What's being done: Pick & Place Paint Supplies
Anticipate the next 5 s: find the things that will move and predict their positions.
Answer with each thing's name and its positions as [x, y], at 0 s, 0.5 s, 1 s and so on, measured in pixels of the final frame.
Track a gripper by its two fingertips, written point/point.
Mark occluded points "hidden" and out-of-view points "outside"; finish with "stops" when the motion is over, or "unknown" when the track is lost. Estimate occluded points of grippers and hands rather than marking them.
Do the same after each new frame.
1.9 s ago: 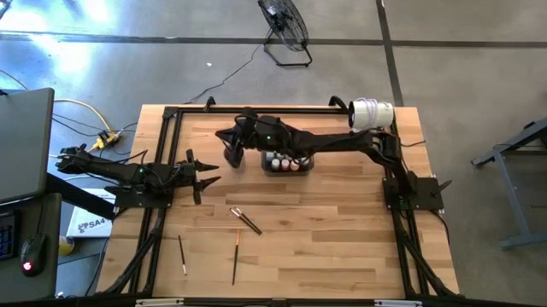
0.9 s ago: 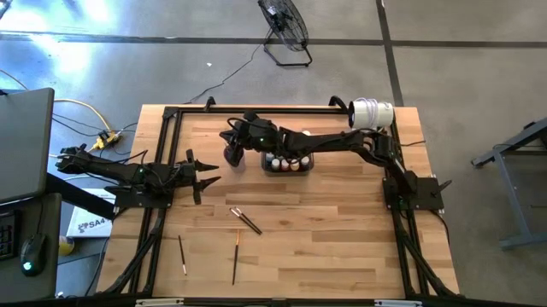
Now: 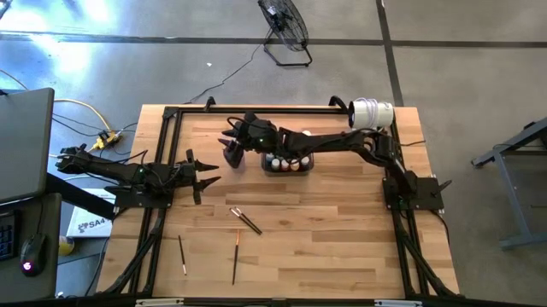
robot's left gripper: [219, 168]/[221, 177] [219, 169]/[221, 178] [219, 169]/[221, 178] [219, 169]/[221, 178] [219, 169]/[221, 178] [219, 169]/[221, 178] [219, 169]/[221, 178] [222, 184]/[221, 191] [221, 192]/[220, 196] [225, 199]/[224, 203] [229, 203]/[226, 211]
robot's right gripper: [220, 138]/[223, 133] [245, 155]/[246, 151] [278, 175]/[278, 175] [291, 187]/[291, 187] [277, 203]/[277, 203] [302, 185]/[302, 185] [323, 176]/[323, 176] [320, 169]/[320, 169] stops

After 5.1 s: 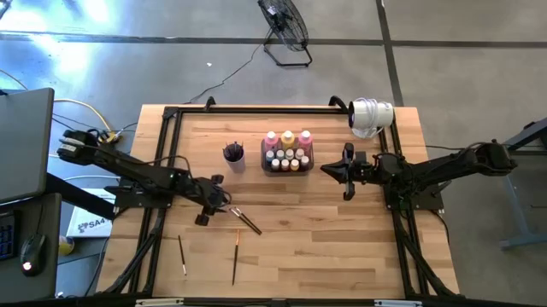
dark paintbrush with pale bristles: [244, 222] [244, 222] [246, 221] [248, 219] [248, 220] [248, 225] [243, 220] [240, 214] [241, 205] stops
dark paintbrush with pale bristles: [249, 220] [249, 220] [252, 214] [255, 207] [258, 196] [258, 180] stops
robot's left gripper: [229, 205]/[227, 212] [231, 206]/[228, 214] [231, 206]/[229, 214] [231, 209]/[230, 213] [227, 216]/[227, 216] [230, 216]/[230, 216] [227, 210]/[227, 210] [223, 203]/[223, 203] [225, 196]/[225, 196] [226, 196]/[226, 196] [231, 197]/[231, 197]
robot's right gripper: [320, 167]/[320, 167] [320, 168]/[320, 168] [320, 168]/[320, 168] [320, 168]/[320, 168] [320, 168]/[320, 168] [320, 168]/[320, 168] [319, 172]/[319, 172] [319, 175]/[319, 175] [316, 179]/[316, 179] [284, 192]/[284, 192] [268, 198]/[268, 198]

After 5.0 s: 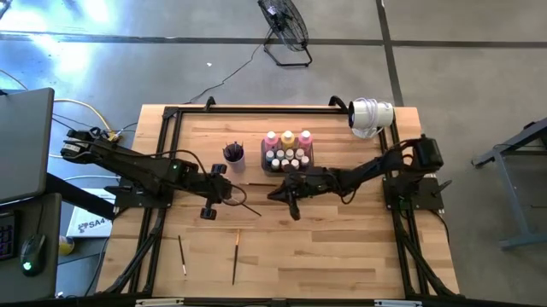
robot's left gripper: [231, 197]/[231, 197] [232, 197]/[232, 197] [234, 197]/[234, 197] [234, 198]/[234, 198] [235, 198]/[235, 198] [238, 198]/[238, 198] [237, 198]/[237, 198] [238, 198]/[238, 198] [238, 195]/[238, 195] [237, 197]/[237, 197] [224, 184]/[224, 184]
robot's right gripper: [268, 198]/[268, 198] [263, 204]/[263, 197] [261, 207]/[261, 201] [248, 210]/[249, 204] [250, 212]/[251, 205] [250, 212]/[251, 205] [250, 209]/[250, 208] stops

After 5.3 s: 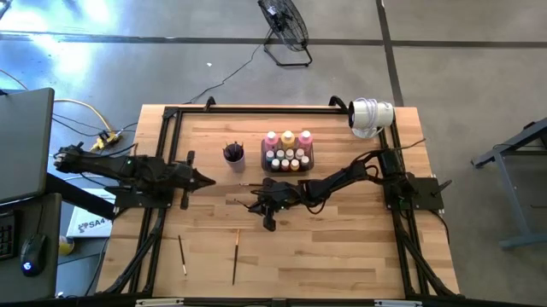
dark paintbrush with pale bristles: [248, 207] [246, 207] [244, 204] [242, 202] [239, 191] [238, 189] [237, 189] [237, 189] [237, 188] [237, 187] [228, 174]
robot's left gripper: [216, 183]/[216, 183] [211, 180]/[211, 180] [211, 180]/[211, 180] [211, 179]/[211, 179] [212, 175]/[212, 176] [215, 170]/[214, 179] [230, 177]/[229, 187] [235, 179]/[234, 189] [235, 182]/[235, 184] [235, 180]/[235, 181] [227, 168]/[227, 168]
robot's right gripper: [249, 210]/[249, 210] [246, 209]/[246, 209] [240, 204]/[240, 204] [238, 200]/[238, 199] [238, 193]/[238, 193] [236, 191]/[236, 191] [236, 190]/[236, 190] [236, 190]/[236, 190] [236, 190]/[236, 190] [236, 191]/[236, 189] [241, 196]/[241, 189]

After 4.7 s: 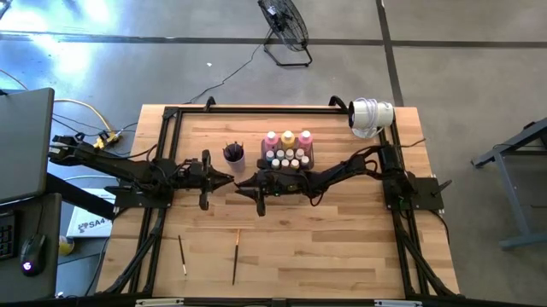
dark paintbrush with pale bristles: [237, 186] [223, 167] [218, 154] [223, 150] [230, 150] stops
robot's left gripper: [234, 178]/[234, 178] [220, 160]/[220, 161] [215, 149]/[215, 149] [221, 147]/[221, 148] [231, 143]/[231, 144] [232, 143]/[234, 147] [230, 138]/[234, 146] [224, 149]/[225, 154] [216, 172]/[216, 172] [215, 182]/[215, 182] [213, 197]/[213, 197]
robot's right gripper: [236, 192]/[236, 187] [246, 198]/[246, 191] [247, 202]/[247, 197] [246, 202]/[246, 196] [245, 201]/[245, 196] [245, 201]/[245, 196] [246, 202]/[246, 196] [246, 202]/[246, 197] [246, 203]/[246, 197] [246, 205]/[247, 199] [248, 204]/[248, 203]

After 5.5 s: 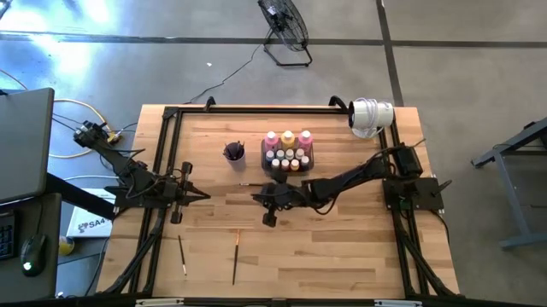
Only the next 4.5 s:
dark paintbrush with pale bristles: [257, 184] [257, 184] [257, 184] [257, 184] [257, 184] [257, 184] [257, 184] [259, 189] [254, 202] [236, 217]
robot's right gripper: [253, 198]/[253, 198] [246, 197]/[246, 197] [250, 184]/[250, 184] [253, 186]/[253, 186] [257, 190]/[257, 190] [255, 194]/[255, 194] [257, 182]/[257, 182] [260, 184]/[260, 184] [259, 201]/[259, 201] [255, 204]/[255, 204]

